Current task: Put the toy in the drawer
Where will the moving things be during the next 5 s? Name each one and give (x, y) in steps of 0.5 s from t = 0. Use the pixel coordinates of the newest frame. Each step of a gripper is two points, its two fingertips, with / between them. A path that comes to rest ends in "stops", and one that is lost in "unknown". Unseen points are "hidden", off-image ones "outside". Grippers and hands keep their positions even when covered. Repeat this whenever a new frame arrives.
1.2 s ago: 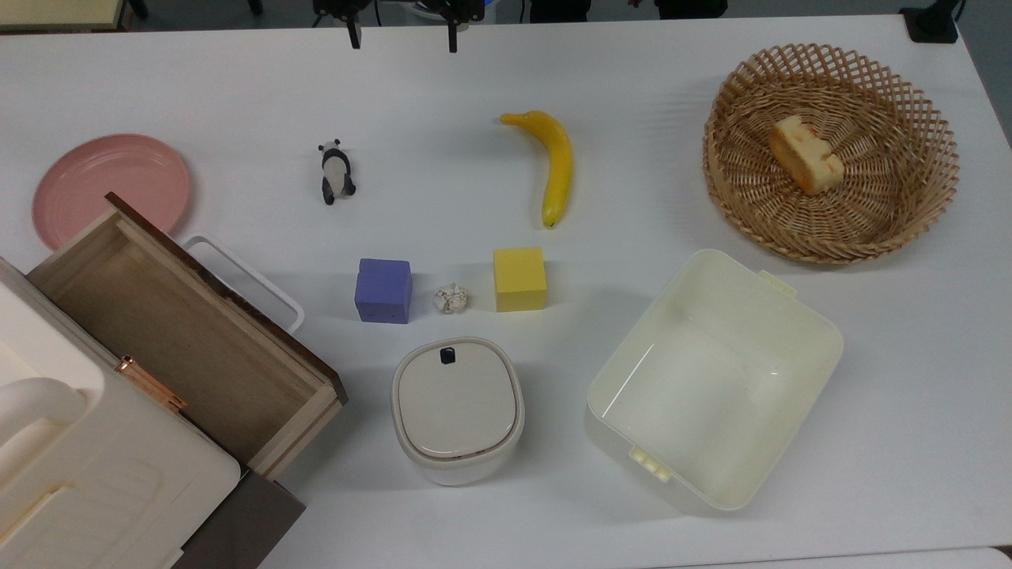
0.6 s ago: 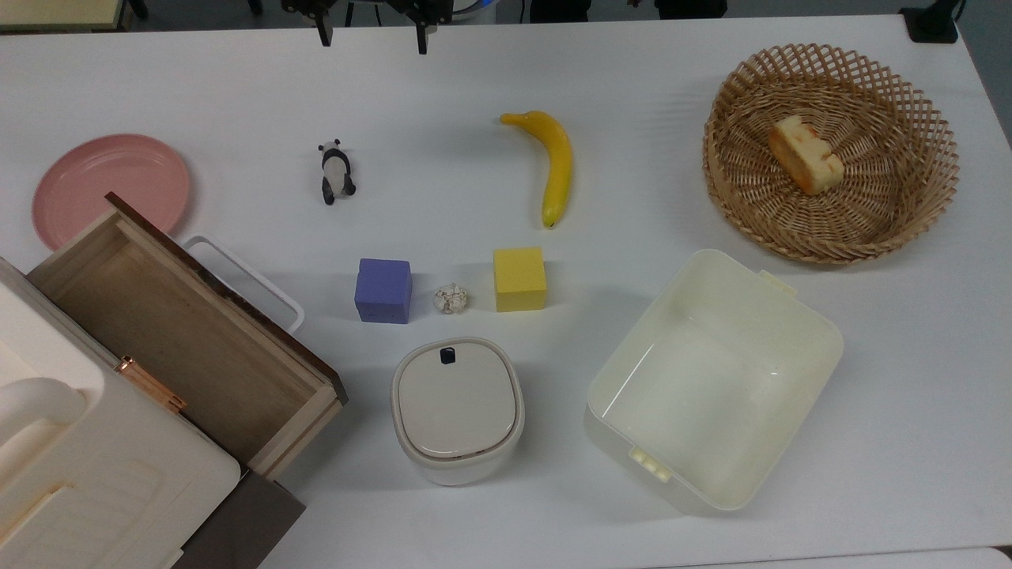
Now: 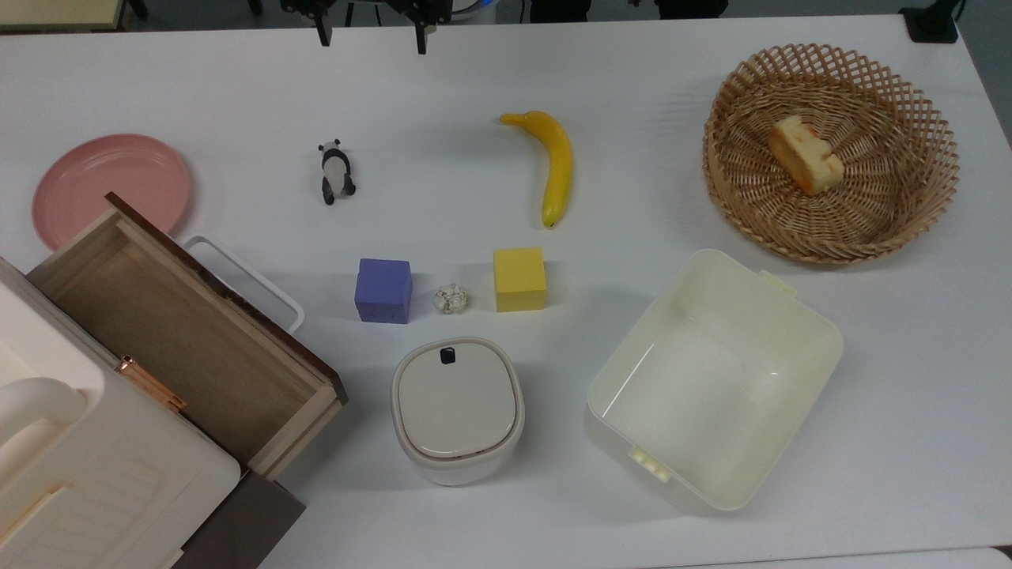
black and white panda toy: (335, 172) (335, 172) (335, 172) (335, 172) (335, 172) (335, 172) (330, 173) (308, 173) (262, 156) (229, 192) (209, 259)
gripper: (330, 40)/(418, 48) (306, 38)/(393, 48) (269, 35)/(355, 37) (270, 78)/(347, 79) (294, 131)/(364, 128) (305, 163)/(368, 159) (326, 171)/(352, 169) (299, 171)/(328, 169) (246, 154)/(282, 150) (209, 192)/(245, 182) (185, 271)/(220, 261)

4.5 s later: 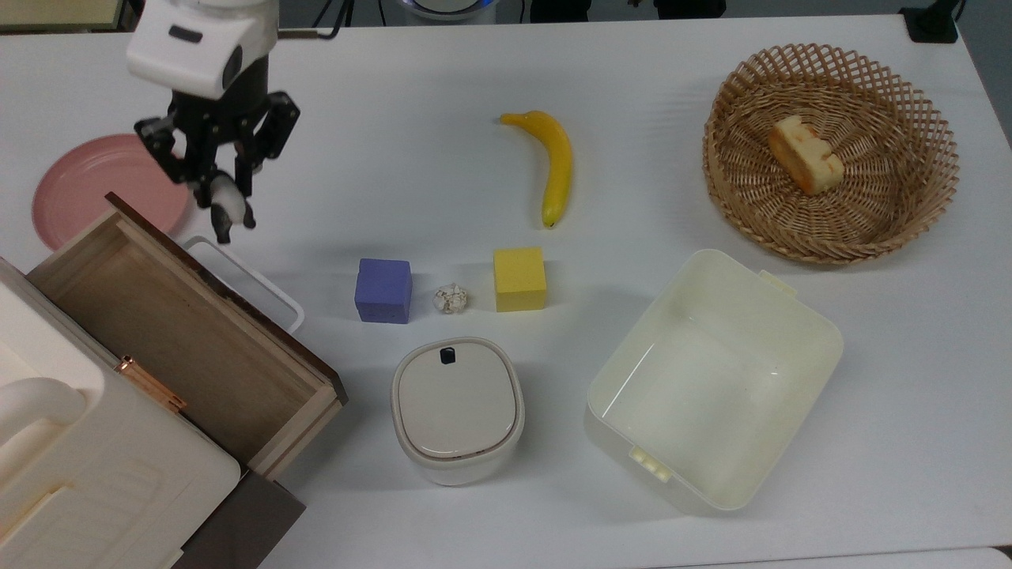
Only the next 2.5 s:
black and white panda toy: (226, 199) (208, 265) (195, 335) (190, 378) stops
gripper: (207, 199)/(242, 189) (184, 273)/(219, 263) (153, 273)/(222, 252) (174, 272)/(252, 259) (256, 216)/(349, 208) (317, 89)/(407, 93)

